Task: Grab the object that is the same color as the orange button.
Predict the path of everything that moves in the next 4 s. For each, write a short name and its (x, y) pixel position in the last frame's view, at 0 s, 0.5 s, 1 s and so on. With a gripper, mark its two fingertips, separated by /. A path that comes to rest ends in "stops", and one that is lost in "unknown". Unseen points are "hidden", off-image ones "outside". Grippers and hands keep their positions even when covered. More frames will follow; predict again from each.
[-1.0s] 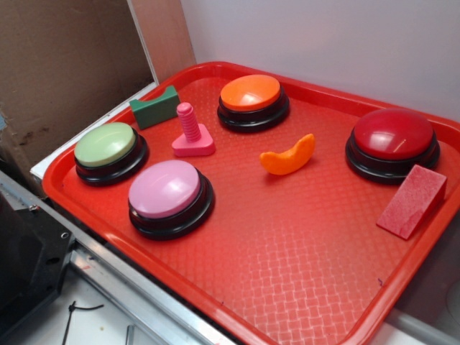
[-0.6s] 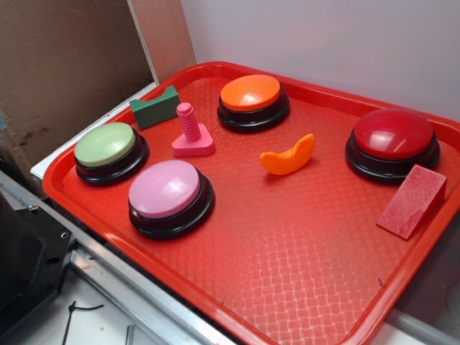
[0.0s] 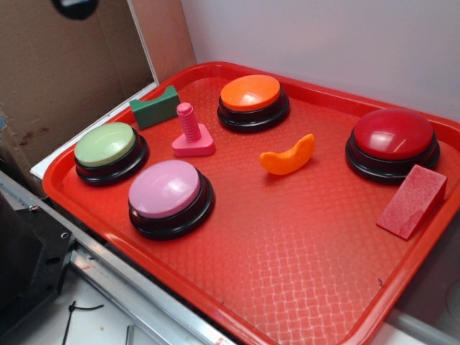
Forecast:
orange toy fruit slice: (289, 157) (289, 157) (289, 157) (289, 157) (289, 157) (289, 157) (289, 157) (290, 157) (279, 78)
robot's right gripper: outside/(107, 17) outside/(164, 13) outside/(176, 13) outside/(304, 29) (283, 87)/(312, 118) (274, 122)/(297, 155) (265, 152)/(287, 185) (259, 168)/(271, 186) (243, 103)/(253, 116)

